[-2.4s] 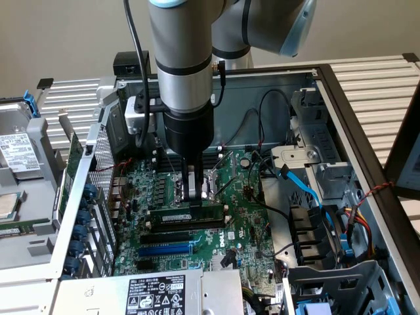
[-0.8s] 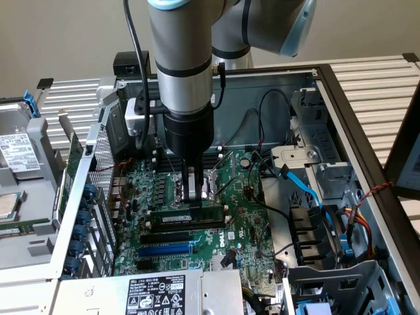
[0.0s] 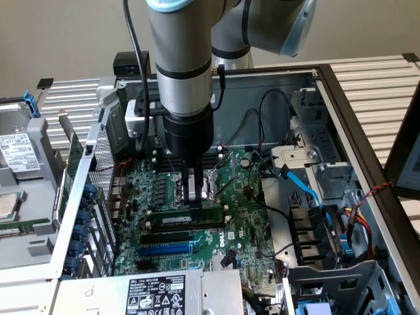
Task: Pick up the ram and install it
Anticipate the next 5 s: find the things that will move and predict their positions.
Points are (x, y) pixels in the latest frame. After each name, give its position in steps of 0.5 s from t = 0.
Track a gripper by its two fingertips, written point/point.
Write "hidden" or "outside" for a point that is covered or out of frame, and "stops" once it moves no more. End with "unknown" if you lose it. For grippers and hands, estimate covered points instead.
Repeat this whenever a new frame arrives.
black robot gripper: (196, 221)/(196, 219) (195, 222)/(195, 217) (194, 222)/(194, 215) (194, 220)/(193, 212) (193, 217)/(193, 210) (193, 215)/(193, 209) (192, 212)/(192, 209) (192, 210)/(192, 207) stops

